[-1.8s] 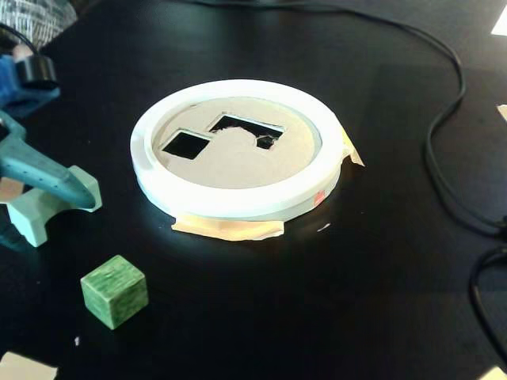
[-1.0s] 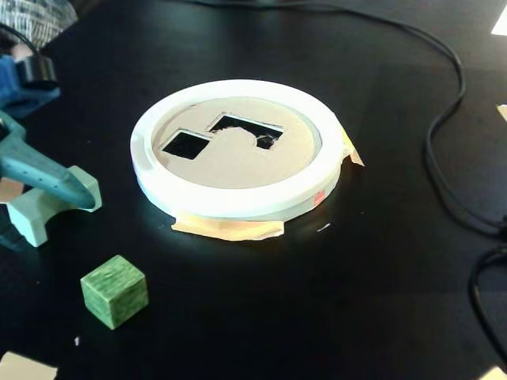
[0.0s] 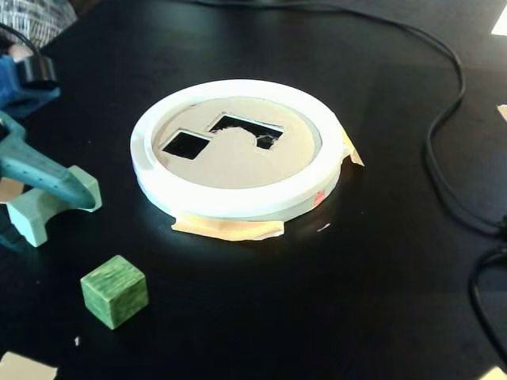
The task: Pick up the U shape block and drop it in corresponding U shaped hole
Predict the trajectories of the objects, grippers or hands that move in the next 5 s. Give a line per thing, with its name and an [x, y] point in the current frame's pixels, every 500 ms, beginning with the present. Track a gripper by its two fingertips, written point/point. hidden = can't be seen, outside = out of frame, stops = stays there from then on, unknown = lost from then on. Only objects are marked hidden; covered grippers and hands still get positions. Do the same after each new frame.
light green U-shaped block: [54, 204] [54, 204] [54, 204] [54, 204] [54, 204] [54, 204] [54, 204] [54, 204] [54, 204] [52, 203] [42, 194]
gripper: [37, 214]/outside [37, 214]/outside [37, 214]/outside [37, 214]/outside [43, 166]/outside [25, 93]/outside [21, 95]/outside [13, 154]/outside [38, 158]/outside [46, 179]/outside [50, 194]/[36, 184]

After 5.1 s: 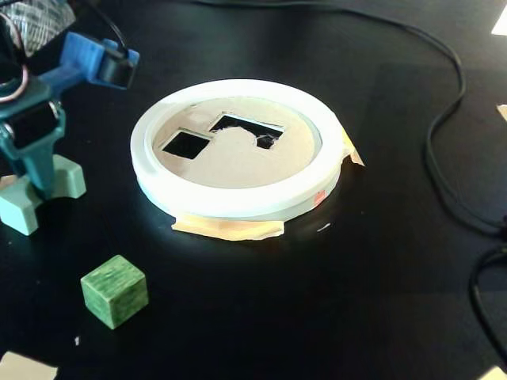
light green U-shaped block: [40, 192] [39, 188] [63, 124] [128, 74] [198, 73] [240, 97] [243, 120] [236, 119] [246, 115] [244, 121] [243, 123]
gripper: [50, 193]/[40, 186] [49, 192]/[48, 191] [70, 141]/[69, 140] [127, 66]/[126, 65] [220, 82]/[220, 81] [234, 117]/[235, 116] [252, 126]/[252, 125] [222, 125]/[222, 125] [244, 123]/[245, 122] [246, 121]/[262, 85] [233, 120]/[253, 63]

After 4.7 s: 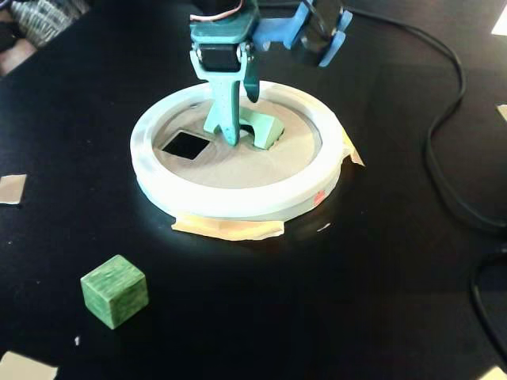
gripper: [243, 114]/[265, 58] [236, 107]/[255, 49] [242, 39]/outside [253, 10]/outside [235, 38]/outside [255, 47]/outside [251, 75]/[263, 10] [261, 97]/[267, 34] [237, 85]/[247, 27] [228, 69]/[235, 12] [228, 48]/outside

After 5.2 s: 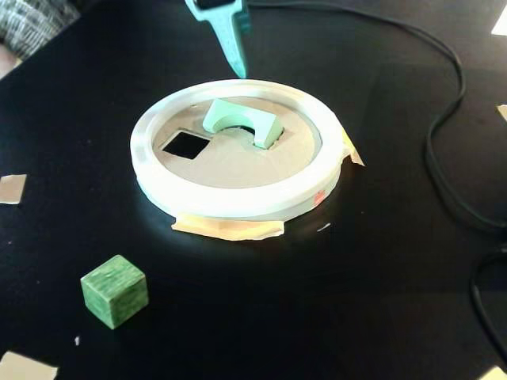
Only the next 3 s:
gripper: [241, 35]/outside [248, 82]/[250, 22] [237, 85]/[242, 16] [242, 59]/outside [263, 55]/[214, 1] [284, 53]/[148, 108] [58, 28]/outside

